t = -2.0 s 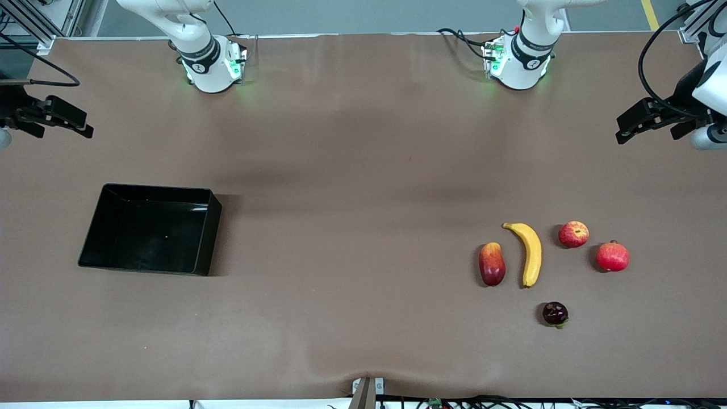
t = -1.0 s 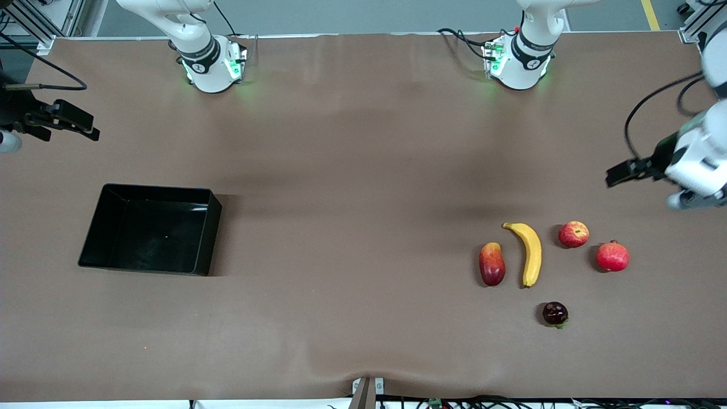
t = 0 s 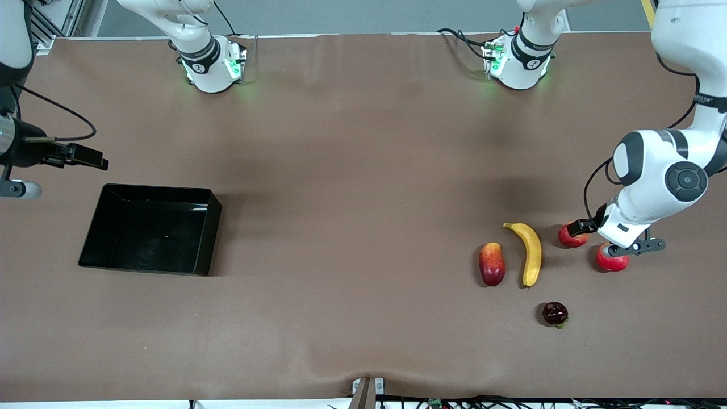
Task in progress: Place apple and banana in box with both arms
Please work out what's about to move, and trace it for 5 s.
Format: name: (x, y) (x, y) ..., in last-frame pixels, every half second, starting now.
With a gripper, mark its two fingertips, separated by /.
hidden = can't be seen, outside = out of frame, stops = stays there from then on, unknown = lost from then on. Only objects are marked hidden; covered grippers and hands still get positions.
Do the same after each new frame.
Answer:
black box: (150, 229) (150, 229) (150, 229) (150, 229) (150, 229) (150, 229) (149, 229) (154, 227) (208, 229) (298, 216) (357, 199)
red apple: (574, 234) (574, 234) (574, 235) (573, 231) (568, 223) (551, 213) (545, 203) (542, 199) (538, 197) (526, 193) (506, 192)
robot's left gripper: (573, 234)/(605, 229) (567, 240)/(596, 235) (563, 240)/(588, 235) (561, 238)/(586, 235) (555, 227)/(582, 224) (531, 220)/(558, 215) (529, 205)/(558, 200) (529, 205)/(558, 200) (524, 202)/(553, 197) (518, 202)/(547, 196) (491, 197)/(518, 188)
robot's right gripper: (65, 163)/(105, 165) (63, 175)/(102, 179) (49, 186)/(90, 190) (27, 207)/(63, 207) (50, 221)/(81, 219) (69, 230)/(99, 228) (87, 229)/(100, 228) (96, 227)/(98, 227) (138, 228)/(140, 228) (238, 210)/(240, 211) (314, 182)/(316, 182)

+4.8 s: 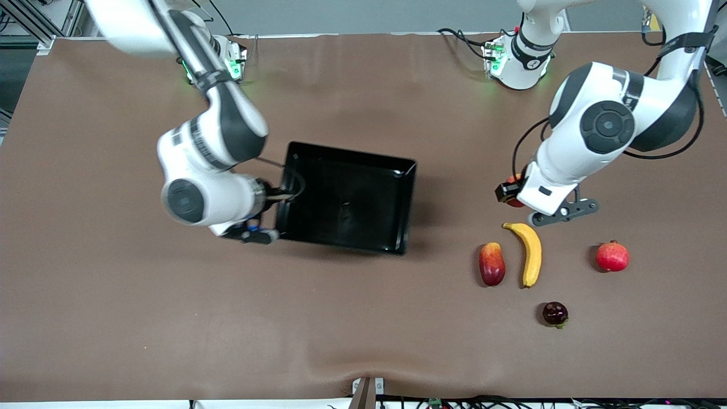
black box: (346, 199) (369, 199) (391, 199) (412, 199) stops
red apple: (517, 191) (494, 192) (470, 194) (448, 195) hidden hidden (443, 201) stops
robot's left gripper: (504, 199)/(533, 192) (483, 196)/(510, 187) (455, 197)/(480, 187) (438, 205)/(461, 196) (434, 204)/(455, 194) (431, 207)/(453, 196) (443, 219)/(472, 204) (503, 234)/(536, 220) (531, 254)/(560, 242) (517, 255)/(540, 246) (526, 248)/(537, 243)
robot's right gripper: (283, 193)/(285, 193) (338, 179)/(340, 179) (356, 190)/(359, 190) (344, 192)/(369, 194) (319, 199)/(351, 203) (265, 214)/(297, 217) (170, 220)/(203, 218) (88, 203)/(124, 199) (53, 197)/(90, 194) (41, 191)/(82, 189) (55, 179)/(97, 181)

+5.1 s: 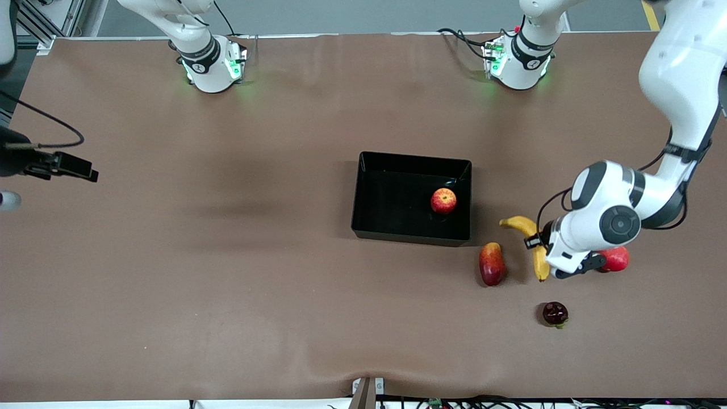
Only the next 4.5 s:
yellow banana: (530, 244) (474, 216) (420, 196) (402, 201) (393, 204) stops
robot's left gripper: (529, 242)/(541, 238) (497, 206)/(511, 202) (412, 190)/(425, 185) (393, 194)/(404, 189) (391, 203)/(407, 197) (413, 229)/(443, 216) (515, 232)/(554, 217) (581, 201)/(628, 190) (621, 158)/(670, 151) (620, 145)/(670, 138)
robot's right gripper: (52, 176)/(95, 178) (28, 163)/(74, 161) (12, 143)/(60, 142) (21, 139)/(68, 141) (21, 140)/(67, 143) (17, 141)/(65, 144) stops

